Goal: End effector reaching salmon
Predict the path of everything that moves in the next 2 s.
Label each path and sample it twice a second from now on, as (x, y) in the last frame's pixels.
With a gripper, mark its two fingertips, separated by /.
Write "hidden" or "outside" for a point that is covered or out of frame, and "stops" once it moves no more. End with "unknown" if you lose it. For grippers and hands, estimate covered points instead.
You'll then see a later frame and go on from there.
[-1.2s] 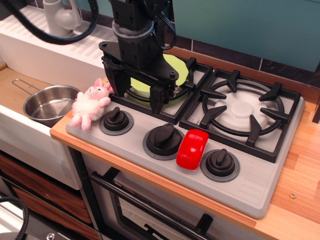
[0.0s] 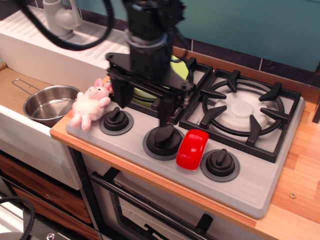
black robot gripper: (122, 107)/(163, 125) (146, 110)/(189, 128) (162, 109)/(206, 129) (165, 118)/(207, 138) (167, 126)/(208, 145)

